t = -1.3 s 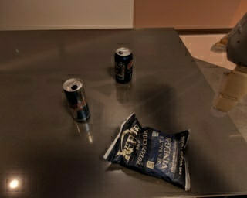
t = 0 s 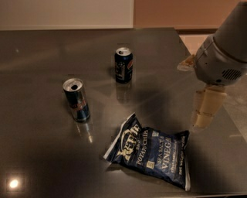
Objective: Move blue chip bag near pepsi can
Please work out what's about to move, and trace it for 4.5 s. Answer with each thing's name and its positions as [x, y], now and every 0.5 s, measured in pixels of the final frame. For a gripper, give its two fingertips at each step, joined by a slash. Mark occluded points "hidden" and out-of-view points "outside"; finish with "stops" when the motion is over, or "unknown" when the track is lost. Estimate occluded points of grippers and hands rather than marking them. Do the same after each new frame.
blue chip bag: [151, 152] [151, 152] [151, 152] [151, 152] [147, 150] [144, 142] [145, 124] [145, 106] [147, 97] [148, 91]
robot gripper: [178, 68]/[198, 129] [164, 84]/[189, 146] [154, 97]/[183, 160] [150, 110]/[177, 164] [151, 124]/[170, 157] [155, 127]/[164, 143] [156, 112]/[162, 123] [157, 96]/[161, 103] [158, 88]/[161, 93] [159, 82]/[161, 87]

